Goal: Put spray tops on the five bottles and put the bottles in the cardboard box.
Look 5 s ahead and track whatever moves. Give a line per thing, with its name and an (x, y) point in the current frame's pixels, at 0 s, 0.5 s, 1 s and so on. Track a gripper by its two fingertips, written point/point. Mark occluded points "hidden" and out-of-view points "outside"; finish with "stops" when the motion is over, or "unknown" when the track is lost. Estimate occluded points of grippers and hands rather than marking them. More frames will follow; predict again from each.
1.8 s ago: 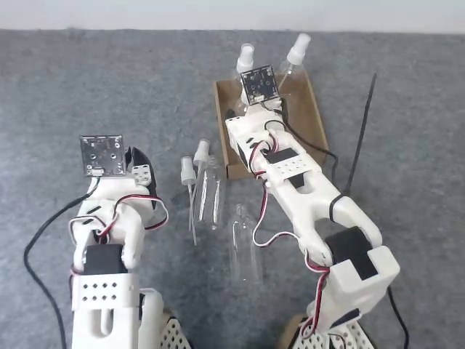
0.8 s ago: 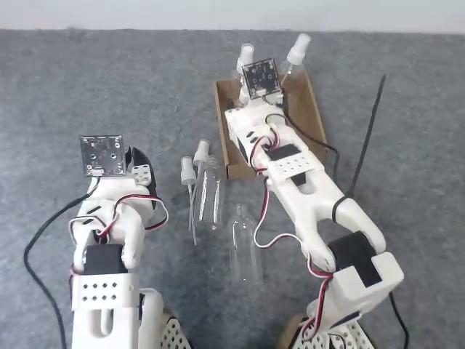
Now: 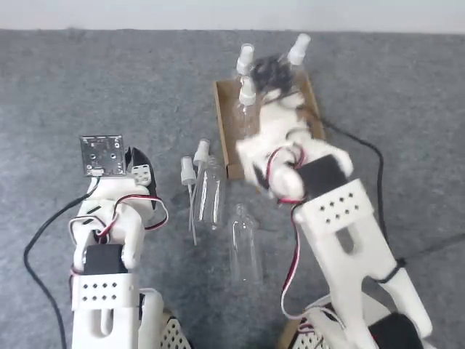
clear plastic bottle: (245, 245) (249, 247) (256, 250) hidden hidden hidden hidden hidden hidden hidden hidden
white spray top with straight tube: (190, 193) (190, 193) (190, 193) (190, 193) (190, 193) (190, 193) (185, 194) (164, 197) (148, 206) stops
left gripper: (130, 147)/(134, 147) (130, 147)/(134, 147) (130, 148)/(134, 148) (130, 148)/(134, 148) (140, 153)/(150, 153) (160, 163)/(182, 164) (173, 168)/(187, 169) (156, 166)/(170, 167) (142, 170)/(157, 171) (144, 175)/(159, 176) (144, 175)/(159, 176)
right gripper: (243, 121)/(301, 108) (238, 192)/(282, 177) (240, 245)/(271, 230) (297, 228)/(325, 220) (357, 216)/(385, 217) (373, 217)/(402, 222) (376, 220)/(404, 215) (378, 219)/(405, 214) (381, 214)/(407, 209) (387, 196)/(413, 193) (389, 193)/(415, 188)

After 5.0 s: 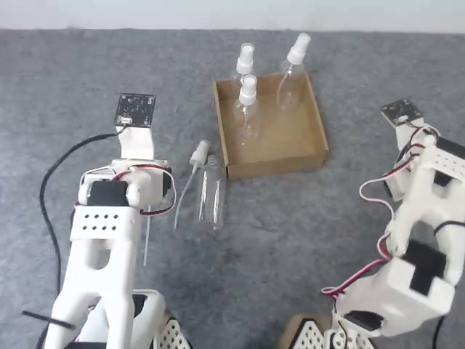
clear plastic bottle: hidden hidden hidden (241, 148) (217, 171) (185, 201) (189, 196) (193, 192) (190, 182) (189, 182) (192, 179)
clear plastic bottle: (211, 193) (211, 193) (211, 193) (211, 193) (211, 191) (211, 187) (211, 182) (210, 178) (211, 170) stops
white spray top with straight tube: (149, 209) (149, 209) (140, 188) (122, 153) (113, 129) (117, 119) (138, 131) (160, 143) (184, 162) stops
white spray top with curved tube: (191, 178) (191, 178) (191, 178) (191, 178) (191, 178) (190, 178) (186, 176) (182, 175) stops
left gripper: (144, 175)/(159, 176) (144, 175)/(159, 176) (133, 149)/(150, 148) (106, 110)/(126, 107) (89, 88)/(113, 83) (90, 81)/(115, 74) (115, 99)/(137, 93) (140, 116)/(160, 113) (169, 135)/(189, 135) (167, 140)/(190, 140) (132, 120)/(162, 120)
right gripper: (389, 193)/(415, 188) (392, 198)/(417, 193) (366, 167)/(395, 162) (274, 153)/(306, 140) (200, 182)/(233, 160) (167, 212)/(201, 185) (172, 208)/(201, 180) (176, 204)/(201, 174) (176, 198)/(198, 164) (174, 195)/(198, 162) (179, 185)/(203, 158)

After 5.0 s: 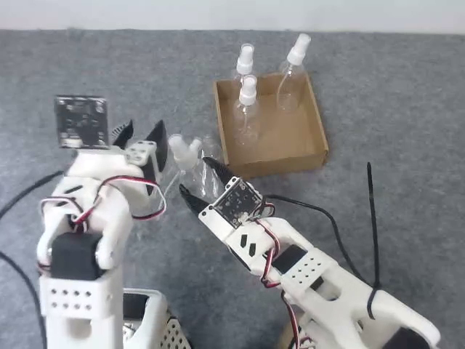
clear plastic bottle: (192, 179) (193, 179) (202, 172) (236, 143) (240, 135) (244, 128) (300, 100) (298, 100) (295, 103) stops
white spray top with straight tube: (185, 163) (186, 163) (196, 156) (232, 124) (236, 116) (241, 109) (304, 82) (302, 86) (298, 89) stops
left gripper: (132, 120)/(162, 120) (136, 123)/(166, 122) (139, 130)/(168, 128) (141, 146)/(172, 147) (155, 151)/(195, 158) (169, 156)/(218, 169) stops
right gripper: (179, 185)/(203, 158) (181, 186)/(205, 159) (188, 179)/(215, 154) (216, 142)/(249, 126) (220, 135)/(255, 119) (223, 127)/(260, 112) (284, 92)/(322, 87) (283, 94)/(318, 89) (281, 96)/(315, 92) stops

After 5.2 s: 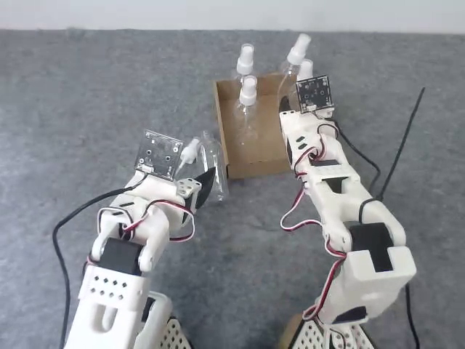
clear plastic bottle: (299, 103) (301, 106) (303, 111) (303, 111) hidden (302, 114) stops
white spray top with straight tube: (302, 89) (304, 93) (307, 99) (307, 99) hidden (305, 97) stops
white spray top with curved tube: (177, 172) (177, 172) (177, 172) (177, 172) (177, 172) (177, 172) (175, 171) (171, 170) (168, 169) (165, 170) (161, 169)
left gripper: (171, 156)/(216, 167) (171, 156)/(216, 167) (171, 156)/(216, 167) (171, 156)/(216, 167) (140, 151)/(183, 156) (77, 164)/(115, 160) (42, 176)/(77, 169) (41, 180)/(76, 172) (40, 183)/(74, 176) (29, 176)/(63, 167) (21, 170)/(55, 161)
right gripper: (284, 97)/(320, 92) (286, 95)/(327, 90) (288, 90)/(334, 84) (288, 80)/(336, 73) (271, 88)/(323, 75) (223, 146)/(268, 124) (193, 185)/(231, 159) (189, 188)/(226, 164) (185, 192)/(222, 169) (174, 183)/(220, 168) (167, 174)/(218, 167)

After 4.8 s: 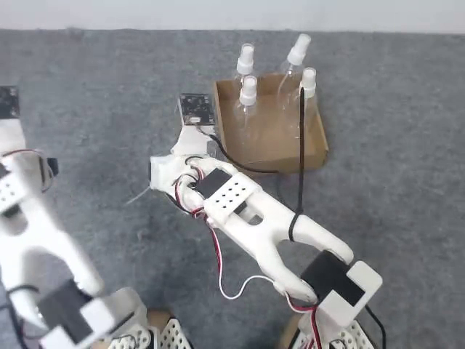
clear plastic bottle: (213, 169) (210, 167) hidden hidden hidden hidden hidden (247, 228) hidden hidden hidden
left gripper: (22, 171)/(56, 161) (21, 169)/(55, 160) (20, 169)/(54, 159) (20, 169)/(54, 159) (20, 169)/(54, 159) (20, 169)/(54, 159) (20, 169)/(54, 160) (20, 169)/(54, 160) (23, 170)/(57, 161) (34, 168)/(68, 161) (75, 157)/(108, 155)
right gripper: (168, 177)/(219, 167) (166, 170)/(218, 166) (177, 168)/(219, 169) (189, 170)/(221, 174) (190, 181)/(219, 185) (191, 193)/(218, 196) (217, 215)/(238, 208) (248, 241)/(263, 220) (240, 240)/(253, 219) (243, 238)/(256, 217) (296, 229)/(313, 211)

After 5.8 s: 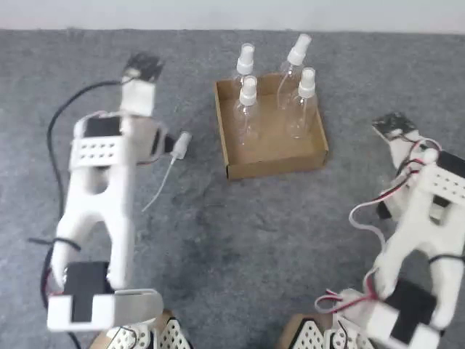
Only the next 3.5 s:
white spray top with curved tube: (170, 167) (170, 167) (169, 167) (167, 167) (165, 167) (163, 175) (160, 189) (158, 202)
left gripper: (141, 139)/(173, 145) (157, 140)/(187, 147) (167, 141)/(194, 148) (168, 141)/(189, 147) (168, 142)/(184, 146) (166, 148)/(180, 152) (161, 159)/(177, 163) (157, 170)/(173, 173)
right gripper: (381, 216)/(404, 202) (385, 220)/(407, 207) (387, 222)/(409, 210) (388, 222)/(409, 210) (389, 223)/(410, 211) (390, 221)/(411, 209) (392, 217)/(413, 206) (393, 213)/(415, 203)

